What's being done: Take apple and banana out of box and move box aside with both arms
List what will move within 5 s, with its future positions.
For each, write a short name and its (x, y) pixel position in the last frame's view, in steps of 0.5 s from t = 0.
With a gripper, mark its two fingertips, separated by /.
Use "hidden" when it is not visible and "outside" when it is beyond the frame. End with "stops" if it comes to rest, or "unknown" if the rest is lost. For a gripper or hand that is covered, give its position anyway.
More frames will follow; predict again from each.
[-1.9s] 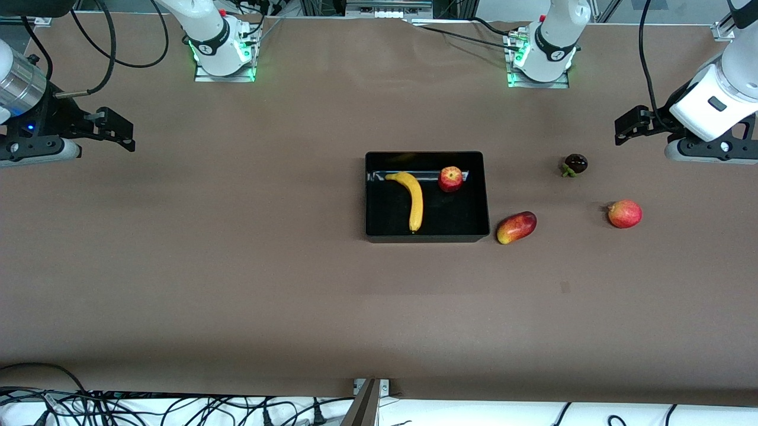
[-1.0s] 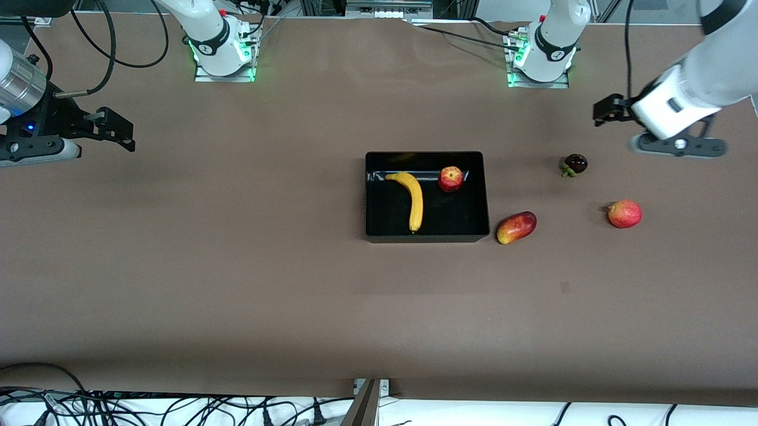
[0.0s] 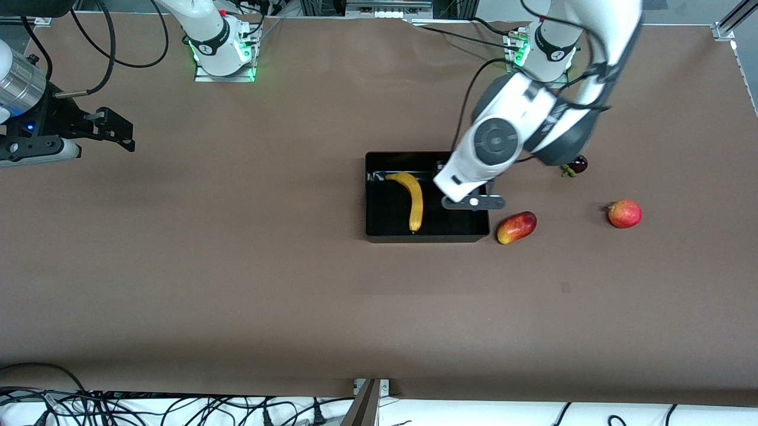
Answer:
red apple: hidden hidden hidden hidden hidden hidden (553, 186) hidden hidden hidden (539, 178)
robot's left gripper: (444, 173)/(479, 173) (440, 175)/(472, 174) (442, 183)/(472, 180) (438, 185)/(463, 182) (445, 187)/(467, 185) (511, 192)/(537, 196) (537, 184)/(559, 190) (528, 175)/(551, 182) (530, 178)/(560, 187) (479, 171)/(514, 182) (417, 183)/(451, 185)

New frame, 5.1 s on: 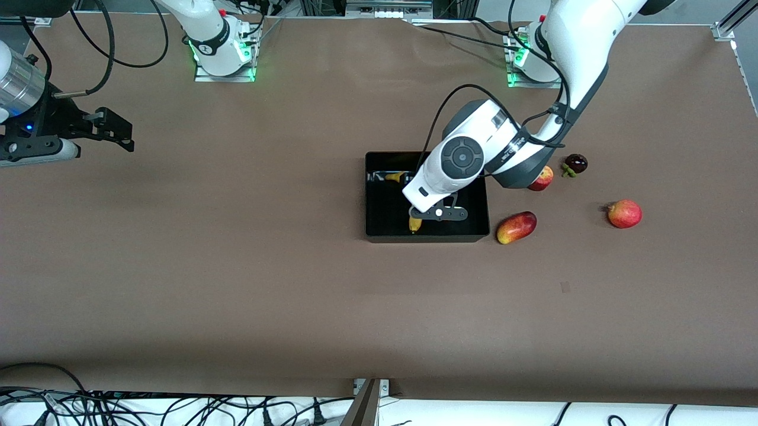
yellow banana: (412, 198) (412, 198) (410, 198) (408, 199) (409, 197) (432, 189) (512, 200) (588, 224) (591, 233) (585, 233) (579, 233)
robot's left gripper: (412, 184)/(445, 185) (396, 191)/(427, 189) (398, 205)/(427, 202) (400, 208)/(418, 207) (409, 209)/(421, 208) (426, 193)/(439, 191) (517, 218)/(533, 218) (587, 236)/(601, 241) (576, 242)/(587, 248) (590, 241)/(622, 258) (649, 188)/(695, 205)
robot's right gripper: (81, 153)/(130, 148) (81, 153)/(130, 148) (81, 153)/(130, 148) (81, 153)/(130, 148) (81, 153)/(130, 148) (81, 153)/(130, 148) (81, 153)/(130, 148) (87, 154)/(136, 148) (167, 177)/(211, 163) (234, 181)/(273, 169) (325, 184)/(360, 181)

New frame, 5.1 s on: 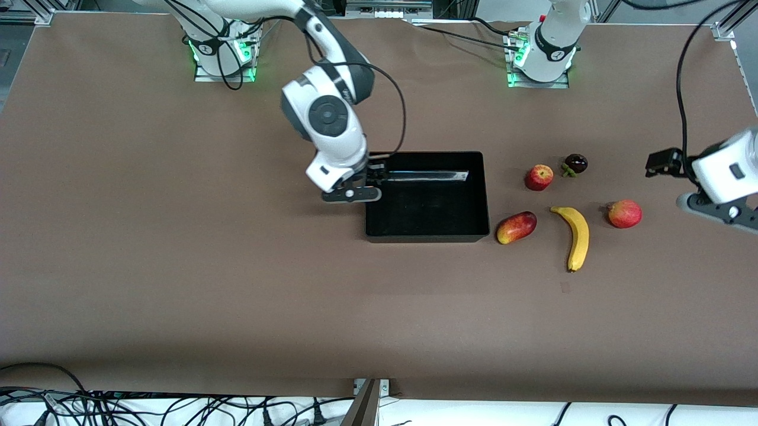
black box: (426, 196) (427, 196) (426, 198) (393, 202) (310, 204) (245, 201) (229, 203) stops
robot's left gripper: (650, 173)/(699, 188) (644, 158)/(698, 160) (623, 164)/(670, 164) (623, 169)/(670, 170) stops
robot's right gripper: (343, 184)/(377, 182) (360, 188)/(387, 187) (368, 191)/(371, 191) (339, 200)/(340, 200) (238, 204)/(240, 204) (173, 203)/(175, 202) (169, 201)/(171, 201) (164, 201)/(179, 199) (142, 210)/(177, 204) (126, 186)/(165, 178) (105, 147)/(149, 140)

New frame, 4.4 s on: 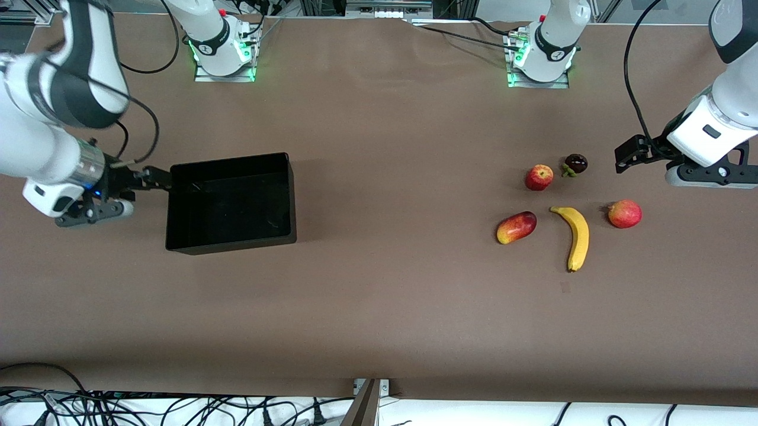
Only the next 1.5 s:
robot's right gripper: (133, 195)/(170, 187) (107, 153)/(151, 145) (98, 139)/(143, 132) (96, 139)/(142, 132)

